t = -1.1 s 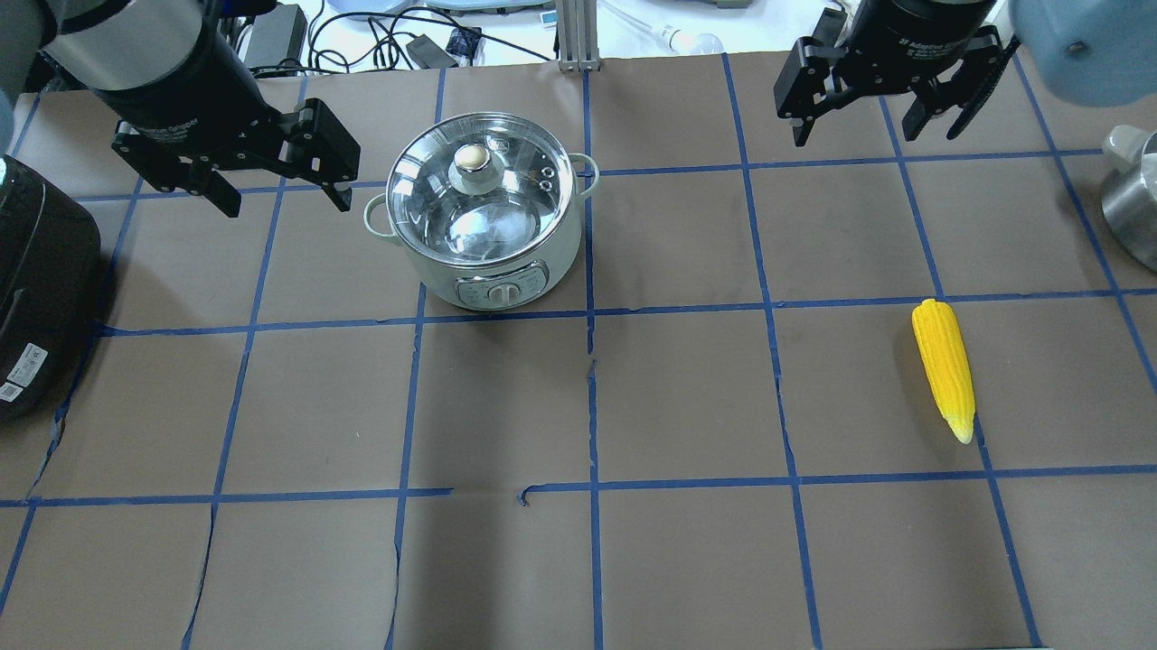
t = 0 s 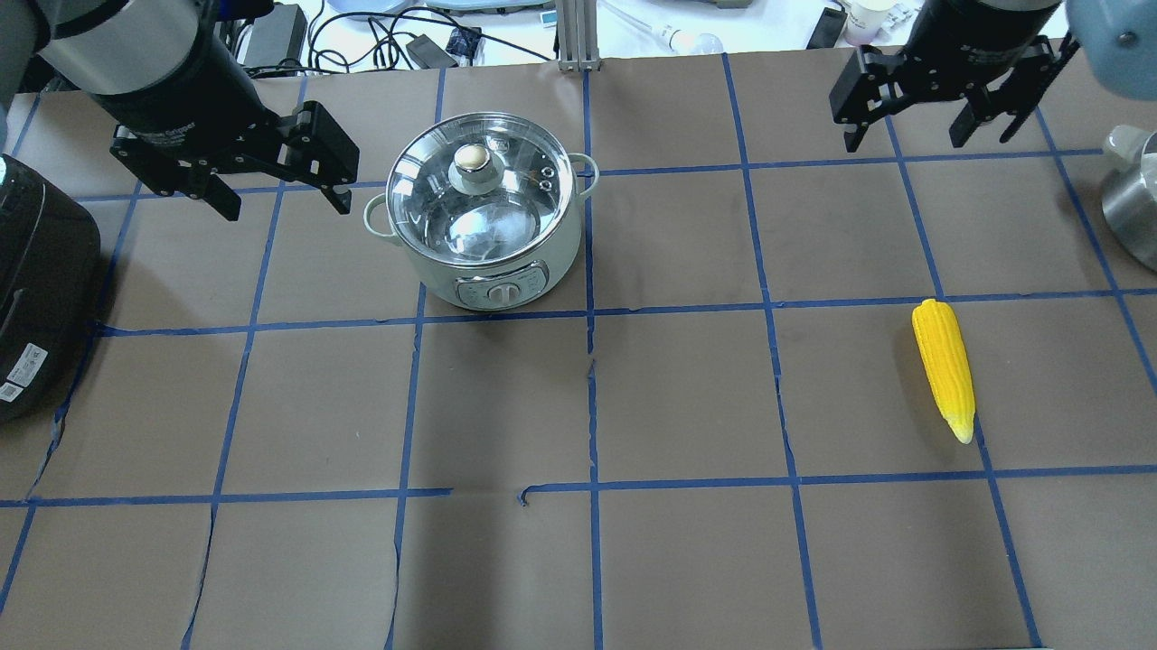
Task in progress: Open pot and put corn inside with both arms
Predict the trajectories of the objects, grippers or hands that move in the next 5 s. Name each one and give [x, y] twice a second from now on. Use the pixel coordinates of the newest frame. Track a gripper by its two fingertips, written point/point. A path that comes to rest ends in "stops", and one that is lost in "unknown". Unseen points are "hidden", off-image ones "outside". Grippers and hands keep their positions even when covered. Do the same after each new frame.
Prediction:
glass pot lid: [479, 186] [479, 186] [479, 186] [479, 186] [479, 186] [479, 186] [479, 186] [479, 186] [466, 167] [443, 135] [365, 178]
yellow corn cob: [944, 368] [944, 368] [944, 368] [944, 368] [944, 368] [944, 368] [945, 368] [944, 336] [906, 277] [839, 208] [712, 193]
robot's left gripper: [243, 213]/[344, 205] [241, 217]/[342, 209] [245, 218]/[346, 211] [240, 221]/[342, 213] [245, 219]/[345, 212] [323, 178]/[403, 170] [411, 148]/[482, 140] [438, 170]/[503, 165] [455, 168]/[498, 163] [423, 109]/[462, 103] [278, 104]/[316, 101]
robot's right gripper: [854, 145]/[951, 142] [926, 194]/[1011, 191] [940, 233]/[1017, 232] [906, 282]/[976, 280] [897, 324]/[962, 317] [904, 340]/[968, 332] [912, 347]/[956, 342] [923, 326]/[951, 322] [890, 229]/[916, 226] [815, 167]/[844, 166] [668, 156]/[697, 158]

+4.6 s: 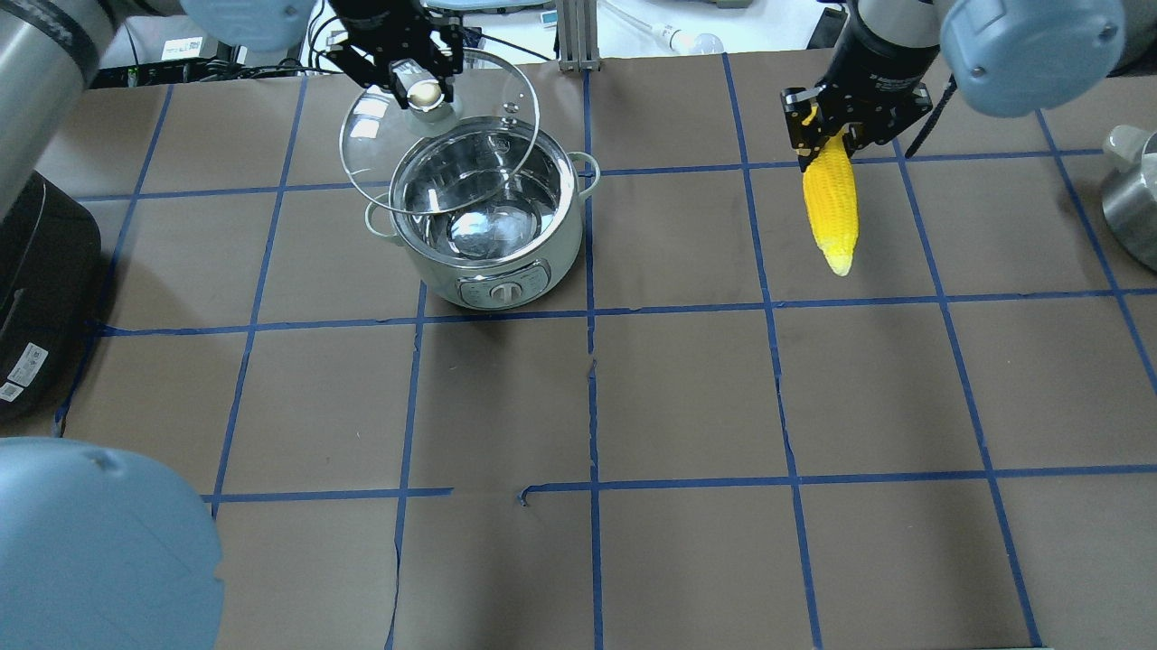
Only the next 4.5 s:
glass pot lid: [439, 130] [352, 185] [265, 241] [223, 279] [242, 295] [253, 303] stops
yellow corn cob: [830, 199] [692, 192] [554, 186] [477, 187] [482, 198] [486, 206] stops
robot's left gripper: [404, 103]/[443, 96] [258, 111]/[296, 109] [176, 205]/[209, 209] [207, 270]/[239, 271] [220, 283]/[254, 283] [157, 232]/[224, 233] [97, 178]/[175, 177] [148, 174]/[236, 172] [226, 188]/[322, 192] [247, 205]/[344, 205]
robot's right gripper: [801, 166]/[829, 165] [645, 152]/[673, 154] [506, 138]/[533, 142] [468, 157]/[493, 162] [460, 175]/[489, 180] [442, 153]/[512, 161] [526, 96]/[604, 99] [699, 93]/[786, 87] [788, 137]/[881, 128] [786, 138]/[882, 125]

